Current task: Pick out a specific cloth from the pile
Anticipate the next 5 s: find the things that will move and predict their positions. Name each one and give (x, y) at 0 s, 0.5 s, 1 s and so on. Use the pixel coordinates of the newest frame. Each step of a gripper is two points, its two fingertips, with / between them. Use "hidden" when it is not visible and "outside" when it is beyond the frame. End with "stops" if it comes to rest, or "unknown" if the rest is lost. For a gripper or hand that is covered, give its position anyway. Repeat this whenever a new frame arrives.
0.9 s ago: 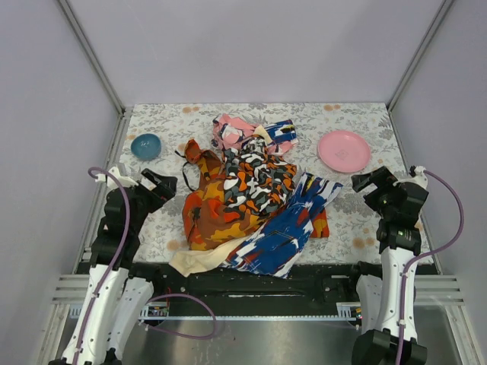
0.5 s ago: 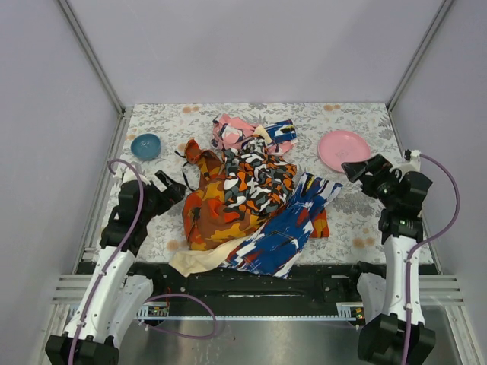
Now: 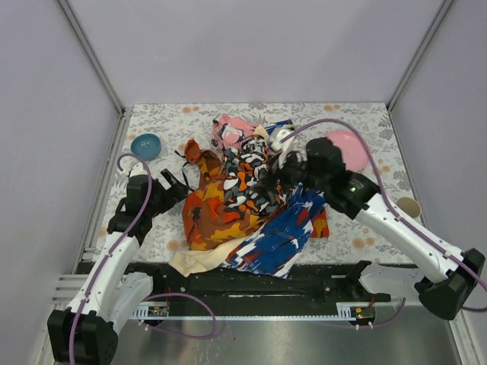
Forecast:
plain yellow cloth: hidden hidden hidden hidden hidden (223, 197) (224, 196) (225, 195) (225, 194) (189, 195) (152, 196)
cream cloth: (209, 255) (209, 255) (207, 255) (207, 255) (215, 197) (222, 139) (228, 123) (231, 125) (234, 127) (236, 130) (237, 132)
blue, white and red patterned cloth: (282, 227) (282, 227) (282, 227) (285, 224) (279, 199) (273, 174) (273, 168) (275, 172) (276, 176) (276, 181) (276, 186)
orange and brown camouflage cloth: (223, 208) (223, 208) (223, 208) (223, 208) (229, 186) (236, 164) (238, 156) (239, 153) stops
black, white and orange camouflage cloth: (256, 178) (256, 180) (256, 181) (256, 181) (269, 165) (282, 149) (287, 143) (289, 143) stops
left gripper: (164, 170)/(186, 189) (164, 170)/(186, 190) (161, 172)/(183, 192) (156, 172)/(179, 194) (157, 173)/(181, 192) (157, 173)/(183, 190) (174, 175)/(195, 189) (195, 178)/(208, 188) (210, 180)/(215, 185) (186, 188)/(190, 192) (162, 195)/(166, 200)
right gripper: (256, 189)/(269, 165) (232, 270)/(236, 247) (226, 270)/(231, 257) (226, 262)/(229, 256) (241, 194)/(244, 189) (256, 125)/(260, 120) (264, 109)/(268, 105) (270, 117)/(273, 112) (275, 123)/(278, 118) (275, 128)/(278, 121) (276, 134)/(278, 124)

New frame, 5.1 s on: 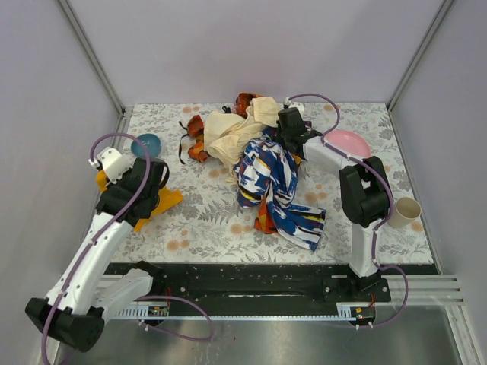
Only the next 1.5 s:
plain yellow cloth: (142, 196) (156, 208) stops
left gripper: (154, 198)/(159, 202) (158, 201)/(167, 205) (151, 163)/(172, 183) (142, 163)/(175, 177)
right gripper: (276, 135)/(278, 125) (275, 144)/(275, 124) (277, 143)/(276, 113) (298, 148)/(310, 118)

